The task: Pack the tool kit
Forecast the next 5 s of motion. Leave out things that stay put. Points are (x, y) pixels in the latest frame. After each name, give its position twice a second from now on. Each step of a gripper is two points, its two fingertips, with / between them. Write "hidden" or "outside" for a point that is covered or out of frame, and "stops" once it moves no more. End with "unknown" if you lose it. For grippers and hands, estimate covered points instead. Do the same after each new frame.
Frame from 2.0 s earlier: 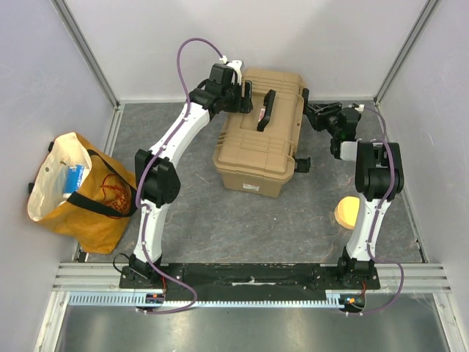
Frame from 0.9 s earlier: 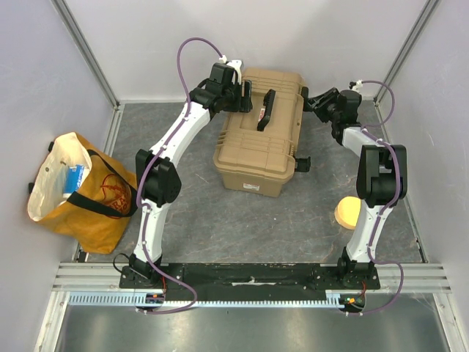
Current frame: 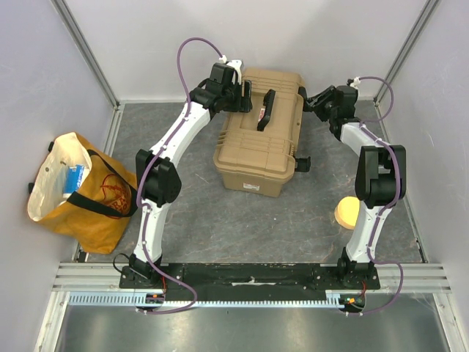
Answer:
robot's left gripper: (234, 111)/(251, 112) (234, 109)/(251, 110) (234, 108)/(251, 110) (233, 108)/(251, 110) (234, 110)/(250, 112) (234, 111)/(250, 113) (234, 111)/(250, 113) (233, 108)/(248, 110) (226, 111)/(244, 111) (206, 127)/(226, 128) (216, 149)/(234, 150)
robot's right gripper: (306, 102)/(311, 108) (306, 103)/(314, 110) (307, 103)/(315, 110) (315, 108)/(319, 110) (310, 101)/(310, 101) (309, 103)/(309, 103) (300, 110)/(300, 110) (296, 127)/(296, 127) (334, 128)/(344, 139) (324, 163)/(334, 177) (312, 171)/(316, 186)

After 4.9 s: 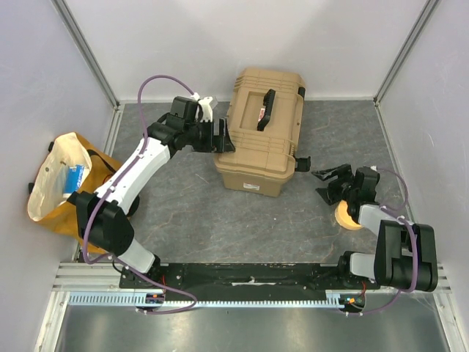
robot's left gripper: (215, 149)/(233, 150) (217, 150)/(235, 152) (217, 150)/(235, 151) (218, 150)/(235, 151) (218, 149)/(236, 150) (218, 149)/(235, 150) (218, 150)/(235, 151) (219, 151)/(236, 152) (221, 151)/(237, 152) (219, 146)/(236, 148) (181, 144)/(205, 143)
robot's right gripper: (313, 173)/(316, 188) (306, 161)/(304, 174) (302, 156)/(299, 167) (300, 154)/(302, 166) (298, 157)/(304, 168) (305, 156)/(313, 163) (320, 161)/(320, 161) (307, 165)/(307, 165) (294, 165)/(294, 165) (301, 163)/(301, 163) (334, 153)/(354, 165)

